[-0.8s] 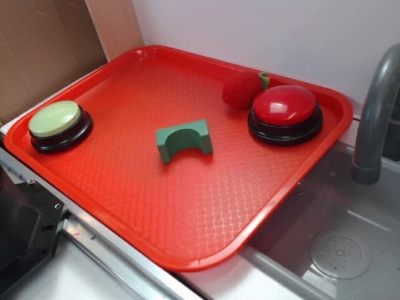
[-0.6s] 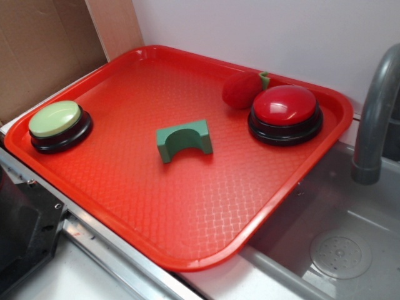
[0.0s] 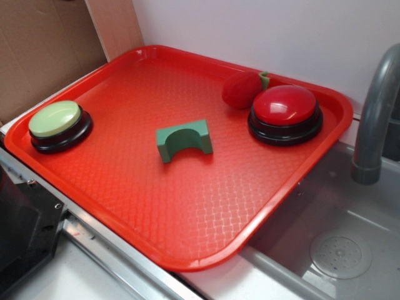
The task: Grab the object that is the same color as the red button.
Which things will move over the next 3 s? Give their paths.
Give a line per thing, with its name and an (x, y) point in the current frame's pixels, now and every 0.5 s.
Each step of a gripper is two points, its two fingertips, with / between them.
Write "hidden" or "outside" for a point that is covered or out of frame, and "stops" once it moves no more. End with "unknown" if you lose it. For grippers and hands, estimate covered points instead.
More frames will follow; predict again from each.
robot's right gripper: outside (112, 9)/(149, 11) (184, 52)/(223, 55) (217, 79)/(259, 86) (213, 79)/(254, 80) (217, 95)/(242, 94) (222, 96)/(239, 94)

